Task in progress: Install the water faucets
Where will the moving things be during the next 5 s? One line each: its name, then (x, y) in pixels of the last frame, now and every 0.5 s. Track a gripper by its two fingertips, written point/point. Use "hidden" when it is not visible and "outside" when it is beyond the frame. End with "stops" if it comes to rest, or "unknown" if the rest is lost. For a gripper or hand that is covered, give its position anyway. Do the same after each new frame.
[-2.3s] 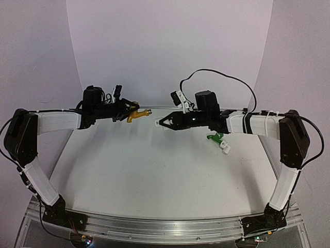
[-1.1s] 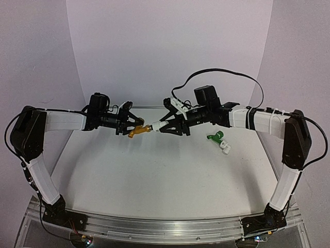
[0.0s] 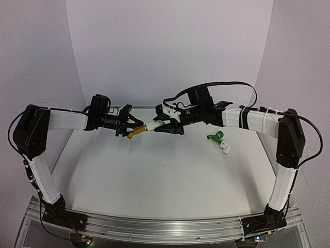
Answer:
orange faucet: (137, 130) (135, 130) (131, 128) (128, 127) (127, 124) (126, 121) (126, 119) (126, 116) (125, 114) (124, 111) (125, 106)
white pipe elbow fitting: (154, 125) (152, 124) (150, 124) (147, 124) (147, 122) (146, 121) (146, 119) (145, 117) (144, 116) (143, 114) (144, 111)
left gripper: (142, 127)/(143, 122) (139, 126)/(140, 122) (136, 124)/(137, 120) (134, 123)/(134, 119) (133, 119)/(132, 116) (131, 116)/(131, 112) (131, 113)/(130, 109) (130, 110)/(129, 107) (129, 108)/(127, 105) (128, 105)/(127, 103) (129, 100)/(127, 99)
right gripper: (154, 130)/(153, 120) (151, 130)/(151, 119) (148, 129)/(149, 119) (146, 129)/(146, 119) (144, 127)/(146, 117) (143, 124)/(146, 116) (142, 121)/(145, 115) (142, 117)/(144, 115) (141, 114)/(143, 115) (140, 110)/(143, 114) (142, 106)/(146, 115)

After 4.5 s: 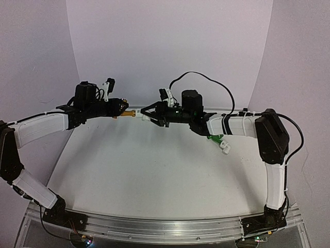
orange faucet: (124, 111) (125, 107) (126, 106) (128, 108) (129, 111) (131, 113) (133, 116) (134, 116) (136, 115) (136, 109) (135, 107)
white pipe elbow fitting: (143, 114) (144, 111) (145, 110) (147, 112) (148, 114) (151, 116) (155, 118) (161, 114) (167, 109) (162, 106) (158, 106)
left gripper: (128, 105)/(127, 103) (129, 101)/(127, 99) (130, 100)/(128, 98) (131, 103)/(129, 101) (131, 106)/(129, 104) (133, 107)/(132, 106) (136, 110)/(135, 106) (136, 110)/(136, 107) (137, 110)/(138, 107) (138, 104)/(140, 100) (139, 103)/(140, 99)
right gripper: (140, 110)/(143, 114) (142, 106)/(146, 115) (144, 105)/(149, 116) (146, 106)/(150, 118) (147, 108)/(151, 120) (150, 110)/(155, 121) (153, 113)/(159, 122) (159, 113)/(163, 113) (165, 114)/(166, 105) (161, 112)/(160, 101) (157, 112)/(155, 100)

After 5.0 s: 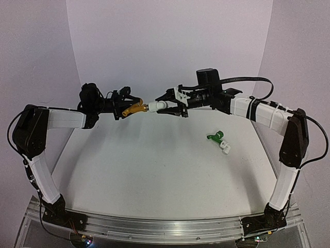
orange faucet: (135, 107) (133, 105) (131, 102) (130, 103) stops
white pipe elbow fitting: (158, 106) (154, 103) (150, 100) (149, 101) (149, 102) (149, 102) (149, 103) (150, 106) stops
left gripper: (139, 103)/(140, 99) (137, 100)/(139, 96) (136, 97)/(138, 94) (135, 98)/(137, 94) stops
right gripper: (157, 112)/(155, 100) (152, 109)/(152, 97) (147, 105)/(149, 94) (147, 107)/(149, 95) (147, 107)/(149, 97) (146, 106)/(149, 97) (146, 106)/(150, 98) (146, 108)/(150, 102) (146, 106)/(149, 103) (146, 105)/(148, 104) (146, 104)/(148, 106)

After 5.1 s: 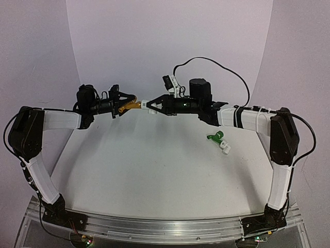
orange faucet: (130, 105) (129, 113) (129, 113) (128, 114) (133, 129) (136, 148) (138, 153) (139, 154) (140, 156) stops
white pipe elbow fitting: (149, 106) (148, 115) (148, 117) (147, 120) (156, 136) (173, 152) (175, 153) (175, 155) (182, 160) (194, 174) (195, 175)
left gripper: (134, 99)/(135, 96) (135, 107)/(135, 104) (134, 108)/(134, 105) (134, 108)/(133, 105) (138, 123)/(137, 120) (139, 141)/(139, 139) (138, 148)/(142, 143) (141, 150)/(147, 146) (138, 155)/(144, 155) stops
right gripper: (146, 104)/(148, 106) (145, 111)/(150, 116) (145, 111)/(151, 120) (146, 114)/(150, 125) (154, 131)/(159, 139) (169, 150)/(173, 149) (171, 151)/(175, 151) (171, 153)/(175, 152) (178, 159)/(182, 156) (189, 176)/(198, 171) (189, 179)/(203, 173)

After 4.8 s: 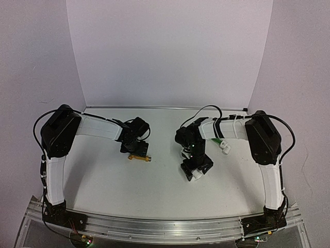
orange faucet: (140, 157) (140, 157) (140, 154) (141, 149) (142, 143) (142, 137) (141, 134) (137, 133) (133, 133) (130, 132) (129, 131)
white pipe elbow fitting: (195, 175) (195, 175) (192, 169) (187, 156) (181, 143) (175, 131) (169, 123) (159, 122) (150, 122) (144, 121) (142, 121)
left gripper: (136, 155)/(145, 156) (137, 155)/(145, 156) (139, 153)/(145, 152) (140, 148)/(145, 145) (141, 142)/(146, 139) (142, 137)/(146, 132) (141, 133)/(145, 128) (137, 133)/(141, 127) (133, 132)/(137, 127) (130, 131)/(134, 126) (130, 129)/(134, 124)
right gripper: (189, 180)/(204, 173) (188, 177)/(201, 172) (186, 170)/(197, 165) (181, 159)/(190, 152) (176, 147)/(184, 139) (172, 136)/(177, 126) (166, 129)/(170, 118) (157, 129)/(161, 117) (149, 128)/(152, 117) (143, 128)/(146, 116) (141, 127)/(144, 116)

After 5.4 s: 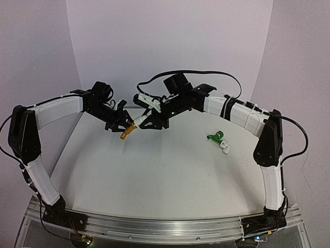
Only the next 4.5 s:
orange faucet: (128, 131) (127, 129) (125, 127) (124, 127) (123, 125) (122, 124) stops
left gripper: (130, 127)/(134, 122) (129, 125)/(132, 120) (128, 123)/(131, 120) (127, 123)/(130, 119) (126, 121)/(128, 118) (125, 120)/(127, 117) (124, 119)/(126, 117) (123, 118)/(125, 115) stops
right gripper: (140, 127)/(143, 115) (138, 126)/(143, 115) (137, 125)/(142, 116) (136, 125)/(140, 117) (134, 123)/(138, 118) (133, 121)/(135, 118) (131, 120)/(135, 120) (130, 117)/(137, 122) (131, 118)/(138, 125) (133, 119)/(138, 127)

